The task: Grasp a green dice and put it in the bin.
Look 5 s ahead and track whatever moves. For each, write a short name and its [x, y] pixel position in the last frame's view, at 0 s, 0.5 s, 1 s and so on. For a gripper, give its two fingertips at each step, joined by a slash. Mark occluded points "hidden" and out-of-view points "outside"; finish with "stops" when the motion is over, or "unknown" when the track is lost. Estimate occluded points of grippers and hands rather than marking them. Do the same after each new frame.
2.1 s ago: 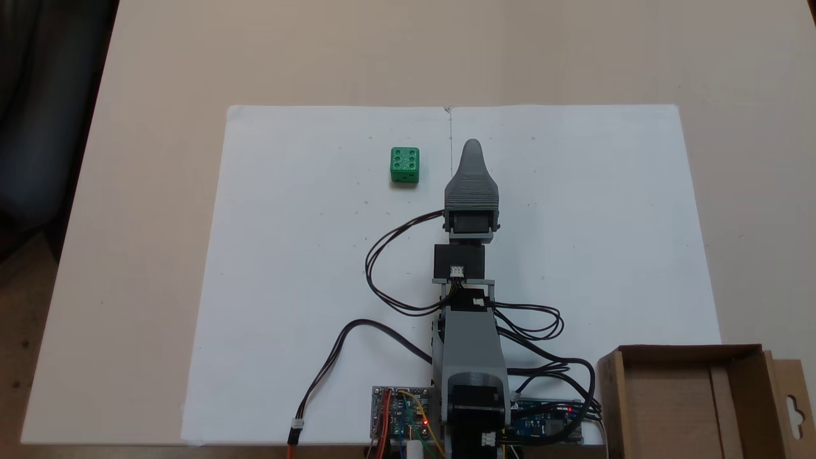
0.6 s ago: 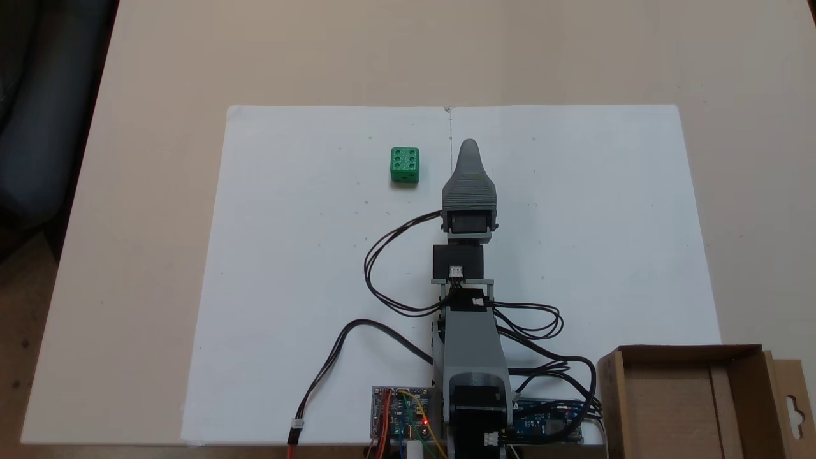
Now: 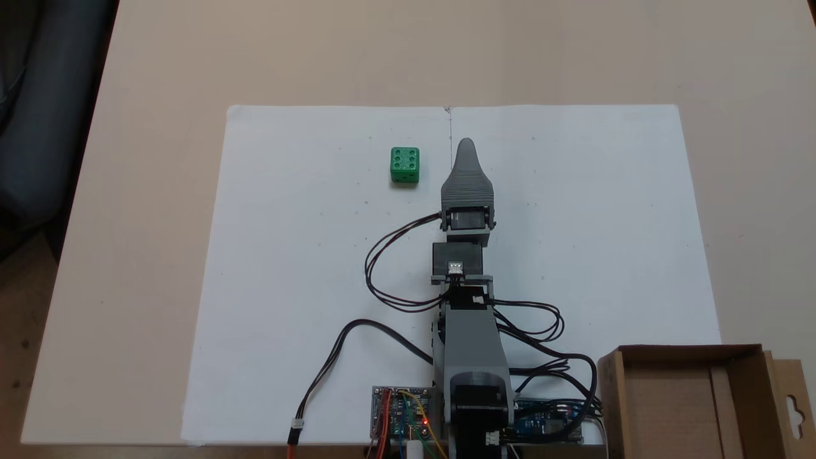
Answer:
grey robot gripper: [465, 139]/[465, 145] [464, 104]/[457, 119] [457, 105]/[449, 126] [448, 129]/[441, 155] [438, 144]/[434, 177] [430, 128]/[428, 170] [422, 125]/[421, 168] [412, 125]/[412, 167] [407, 129]/[408, 171] [406, 136]/[407, 177] [406, 141]/[407, 182]

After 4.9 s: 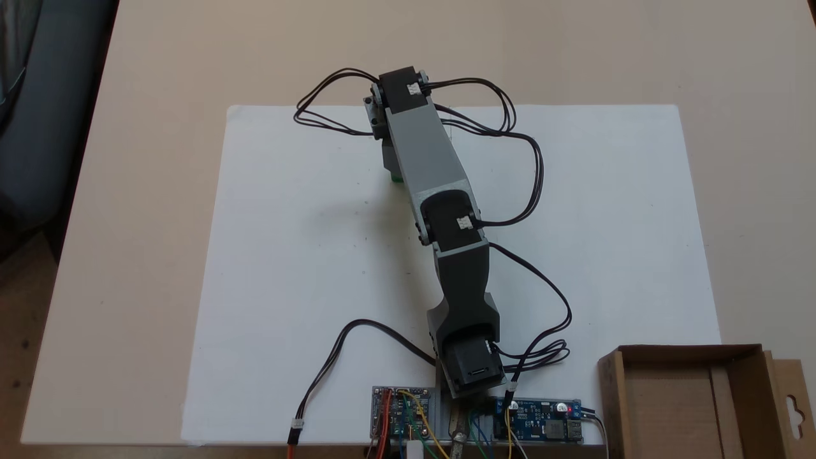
grey robot gripper: [405, 140]/[407, 181] [407, 143]/[408, 184] [407, 142]/[407, 184] [406, 143]/[406, 185] [405, 145]/[406, 186] [405, 147]/[406, 188] [407, 151]/[408, 189] [410, 159]/[409, 191] [411, 165]/[409, 192] stops

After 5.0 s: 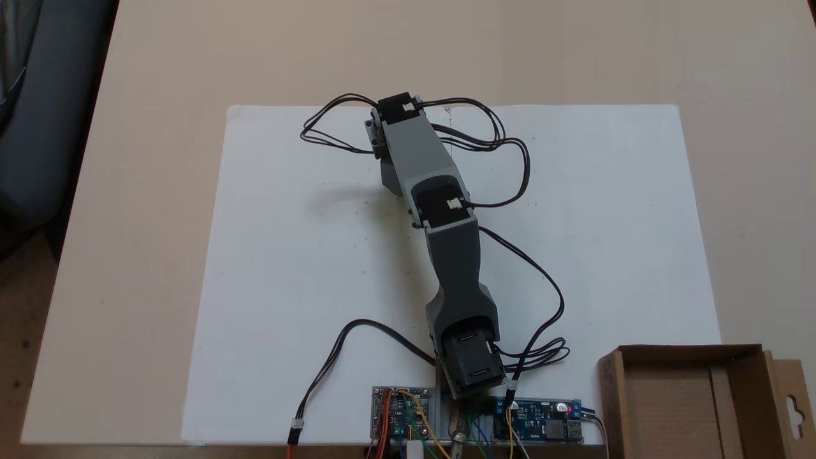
grey robot gripper: [405, 166]/[404, 190] [439, 140]/[434, 164] [504, 135]/[494, 157] [612, 178]/[594, 194] [699, 270]/[677, 273] [730, 347]/[706, 342] [730, 375]/[698, 368] [733, 341]/[689, 337] [689, 239]/[646, 252] [580, 117]/[552, 157] [495, 97]/[482, 144]

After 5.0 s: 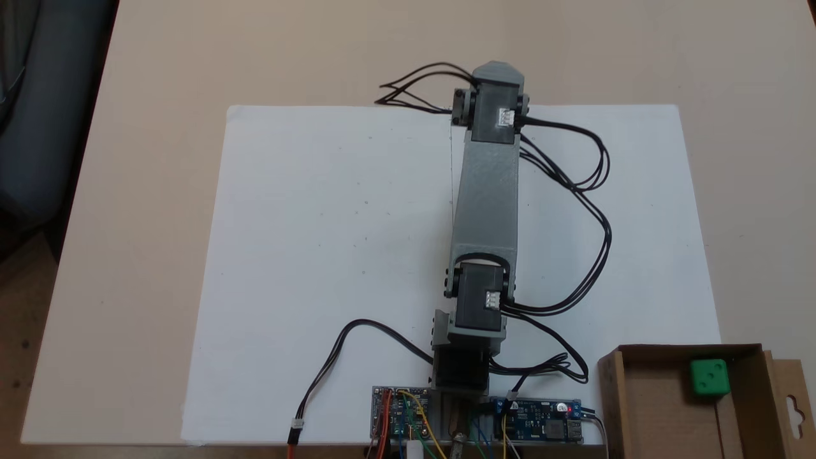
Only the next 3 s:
grey robot gripper: [495, 97]/[482, 144] [472, 77]/[465, 109] [470, 88]/[465, 111] [473, 106]/[469, 121] [476, 123]/[472, 132] [476, 135]/[467, 139] [477, 142]/[464, 144]

